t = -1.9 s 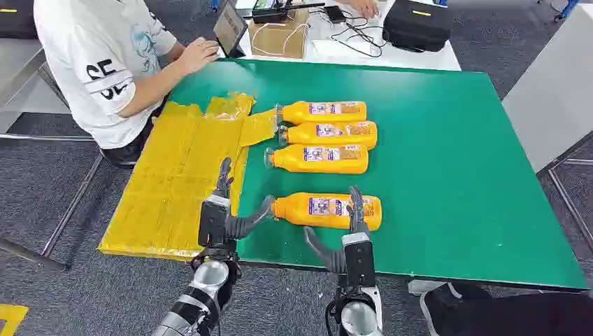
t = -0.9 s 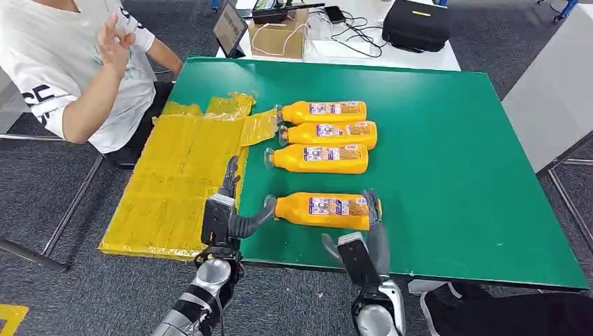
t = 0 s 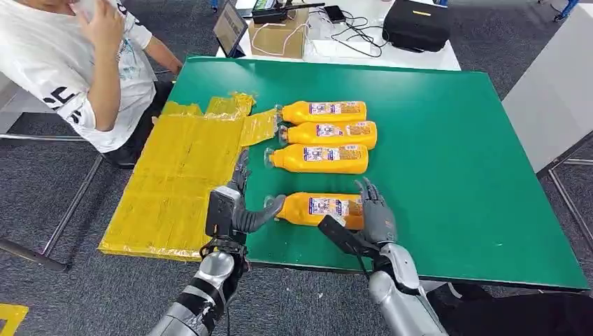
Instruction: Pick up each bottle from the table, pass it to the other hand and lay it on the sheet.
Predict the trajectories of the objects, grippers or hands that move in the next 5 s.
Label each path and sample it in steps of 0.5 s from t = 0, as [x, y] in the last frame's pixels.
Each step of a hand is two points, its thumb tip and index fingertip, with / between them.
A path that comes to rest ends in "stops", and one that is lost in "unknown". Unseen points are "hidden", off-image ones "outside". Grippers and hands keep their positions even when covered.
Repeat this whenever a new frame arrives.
orange detergent bottle: [325, 210] [321, 207] [321, 196] [305, 183] [289, 171] [274, 164] [263, 167] [256, 171] [246, 161] [231, 145] [202, 149]
left robot hand: [283, 197]/[246, 149] [284, 198]/[249, 149] [289, 193]/[256, 147] [290, 195]/[258, 151] [290, 197]/[261, 155] [289, 198]/[262, 160] [284, 200]/[262, 164] [279, 200]/[258, 167] [275, 183]/[243, 158] [254, 167]/[217, 137] [220, 161]/[191, 136]
right robot hand: [335, 224]/[359, 180] [329, 221]/[351, 182] [327, 212]/[348, 182] [317, 210]/[334, 177] [308, 209]/[321, 173] [296, 210]/[306, 171] [281, 215]/[290, 174] [270, 221]/[284, 181] [261, 233]/[284, 180] [272, 221]/[304, 169] [291, 196]/[329, 147]
person's right hand: [82, 17]/[93, 0] [71, 3]/[89, 0] [132, 71]/[148, 72] [141, 90]/[155, 94] [150, 109]/[161, 115] [156, 121]/[165, 128] [156, 121]/[165, 128] [156, 121]/[165, 128] [156, 119]/[165, 127] [156, 117]/[166, 110] [173, 62]/[180, 68]

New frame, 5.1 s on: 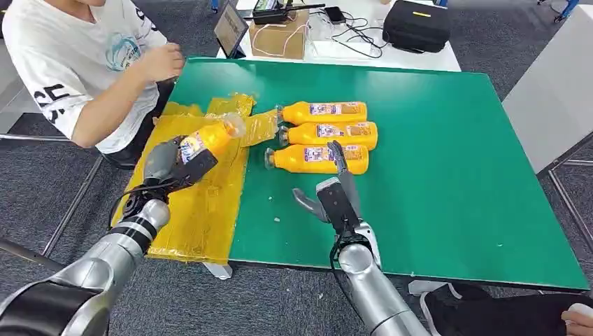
orange detergent bottle: [196, 150] [174, 177] [170, 183] [170, 184] [170, 185] [170, 185] [174, 173] [181, 155] [189, 134] [198, 113] [201, 105]
orange detergent bottle: [318, 159] [322, 162] [324, 179] [326, 201] [327, 213] [327, 213] [326, 206] [325, 200] [324, 193] [322, 187] [310, 173]
left robot hand: [213, 160]/[185, 136] [201, 184]/[172, 160] [193, 187]/[170, 160] [186, 185]/[171, 153] [187, 180]/[177, 147] [199, 172]/[191, 141] [220, 179]/[203, 138] [232, 180]/[212, 135] [237, 178]/[217, 132] [243, 175]/[223, 129] [262, 184]/[247, 138]
right robot hand: [295, 191]/[334, 142] [292, 190]/[330, 138] [292, 192]/[328, 140] [293, 194]/[326, 142] [299, 204]/[328, 153] [311, 223]/[335, 174] [327, 221]/[349, 178] [335, 220]/[355, 181] [337, 220]/[356, 184] [339, 221]/[358, 186] [323, 213]/[344, 181]
person's right hand: [178, 48]/[183, 58] [266, 136]/[282, 145] [285, 151]/[294, 165] [286, 147]/[283, 168] [247, 138]/[239, 160] [145, 122]/[145, 136] [147, 138]/[148, 156] [150, 133]/[154, 151] [154, 115]/[162, 129] [158, 97]/[169, 106] [159, 90]/[172, 97]

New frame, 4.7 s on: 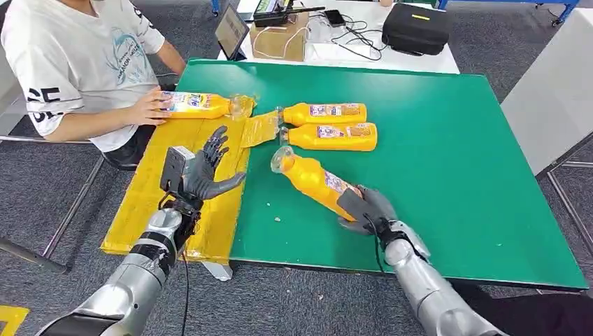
orange detergent bottle: [322, 185] [303, 165] [287, 158] [273, 159] [259, 160] [237, 151] [203, 153] [177, 172] [174, 178] [171, 184] [170, 187]
orange detergent bottle: [329, 136] [329, 136] [329, 136] [329, 136] [329, 136] [329, 136] [334, 138] [342, 152] [340, 180] [338, 207] [340, 214]
left robot hand: [245, 174]/[225, 127] [274, 190]/[261, 145] [284, 195]/[272, 153] [280, 194]/[267, 155] [277, 193]/[262, 157] [256, 181]/[232, 148] [218, 173]/[191, 144] [196, 181]/[172, 156] [192, 187]/[172, 158] [187, 193]/[172, 159] [196, 194]/[182, 156]
right robot hand: [340, 221]/[359, 187] [311, 207]/[334, 177] [290, 205]/[316, 172] [275, 210]/[302, 172] [259, 216]/[288, 171] [259, 210]/[287, 160] [277, 193]/[309, 143] [287, 191]/[320, 140] [288, 196]/[318, 145] [288, 200]/[315, 149] [299, 204]/[324, 156]
person's right hand: [159, 90]/[172, 97] [159, 89]/[172, 97] [159, 89]/[172, 96] [158, 89]/[171, 96] [158, 88]/[170, 96] [175, 84]/[188, 93] [245, 101]/[261, 109] [285, 127]/[299, 132] [222, 106]/[231, 115] [159, 85]/[163, 98] [134, 75]/[138, 88]

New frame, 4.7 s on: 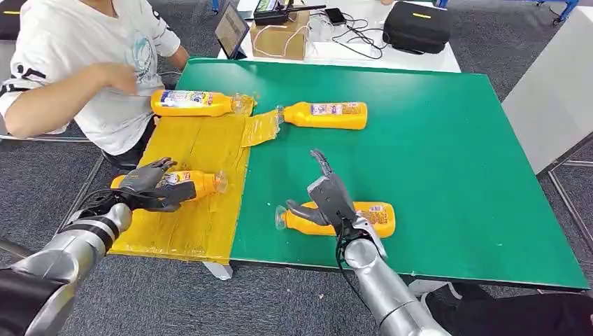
orange detergent bottle: [170, 187] [170, 187] [170, 187] [170, 187] [170, 187] [170, 187] [192, 142] [198, 122] stops
orange detergent bottle: [337, 218] [341, 211] [345, 204] [348, 198] [349, 193] [349, 188] [302, 172] [273, 161] [266, 163] [262, 159] [228, 144]
left robot hand: [185, 196]/[172, 160] [203, 193]/[189, 154] [221, 191]/[206, 148] [234, 188]/[218, 142] [241, 184]/[223, 139] [247, 181]/[228, 136] [275, 188]/[252, 149] [280, 187]/[261, 152] [277, 184]/[259, 151] [280, 173]/[252, 147] [244, 157]/[211, 130]
right robot hand: [288, 202]/[314, 151] [306, 205]/[331, 160] [324, 208]/[347, 168] [338, 209]/[358, 174] [344, 208]/[360, 174] [349, 206]/[362, 174] [309, 203]/[317, 159] [284, 199]/[291, 150] [270, 200]/[283, 155] [258, 207]/[280, 156] [276, 200]/[301, 146]
person's right hand: [133, 76]/[135, 91] [135, 74]/[140, 86] [137, 71]/[144, 82] [139, 85]/[146, 96] [141, 124]/[144, 138] [143, 163]/[142, 181] [160, 124]/[169, 136] [157, 99]/[168, 110] [138, 84]/[148, 97] [149, 114]/[161, 120] [153, 122]/[165, 127]

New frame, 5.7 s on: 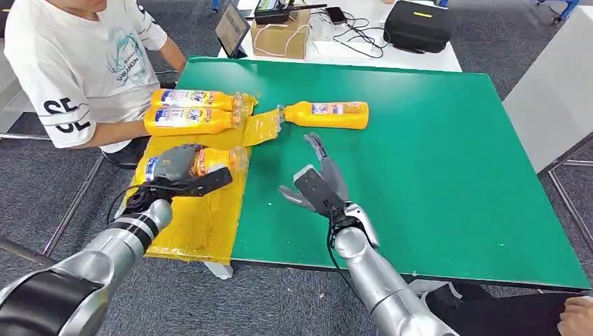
orange detergent bottle: [191, 165] [191, 190] [190, 192] [190, 192] [192, 193] [193, 194] [193, 194] [193, 194] [192, 193] [188, 189] [187, 180]
orange detergent bottle: [323, 115] [323, 115] [336, 127] [349, 159] [337, 194] [331, 212] [334, 207] [339, 204] [331, 191] [297, 164] [279, 162]
left robot hand: [221, 177]/[200, 146] [218, 201]/[211, 169] [218, 198]/[212, 163] [220, 195]/[213, 156] [227, 191]/[220, 149] [232, 189]/[225, 143] [236, 188]/[226, 139] [239, 186]/[226, 136] [244, 185]/[230, 136] [264, 189]/[253, 144] [267, 192]/[252, 151]
right robot hand: [281, 188]/[309, 136] [276, 188]/[300, 132] [274, 188]/[297, 133] [281, 195]/[304, 141] [297, 211]/[317, 160] [315, 221]/[334, 175] [337, 223]/[356, 183] [355, 222]/[372, 191] [349, 216]/[365, 188] [312, 207]/[334, 170] [291, 209]/[315, 173]
person's right hand: [153, 122]/[165, 127] [198, 87]/[209, 96] [295, 113]/[312, 119] [304, 128]/[321, 136] [268, 108]/[281, 116] [227, 109]/[233, 121] [180, 144]/[172, 162] [155, 166]/[144, 187] [157, 170]/[153, 191] [158, 170]/[152, 186] [158, 162]/[152, 176]

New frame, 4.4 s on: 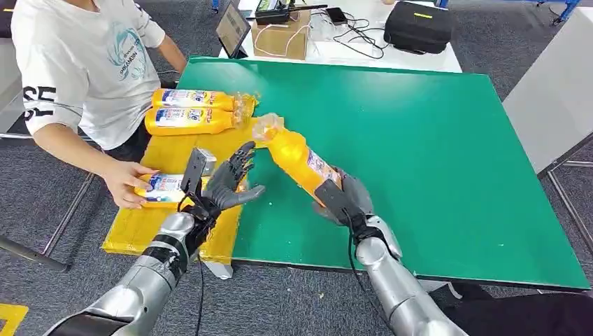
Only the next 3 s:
orange detergent bottle: [188, 190] [187, 182] [186, 173] [186, 164] [190, 154] [190, 148] [189, 144]
orange detergent bottle: [300, 164] [282, 163] [264, 161] [248, 157] [238, 145] [224, 151] [213, 164]
left robot hand: [263, 188]/[253, 143] [266, 192]/[252, 150] [269, 195]/[251, 157] [271, 193]/[247, 160] [268, 171]/[232, 146] [235, 180]/[208, 144] [214, 191]/[196, 152]
right robot hand: [316, 206]/[337, 170] [295, 208]/[319, 172] [275, 211]/[300, 175] [258, 214]/[284, 175] [256, 219]/[279, 171] [280, 195]/[309, 146] [292, 184]/[323, 135]
person's right hand: [158, 172]/[152, 187] [158, 163]/[152, 178] [157, 155]/[151, 169] [157, 147]/[151, 160] [158, 137]/[154, 150] [156, 133]/[152, 144] [153, 128]/[149, 138]

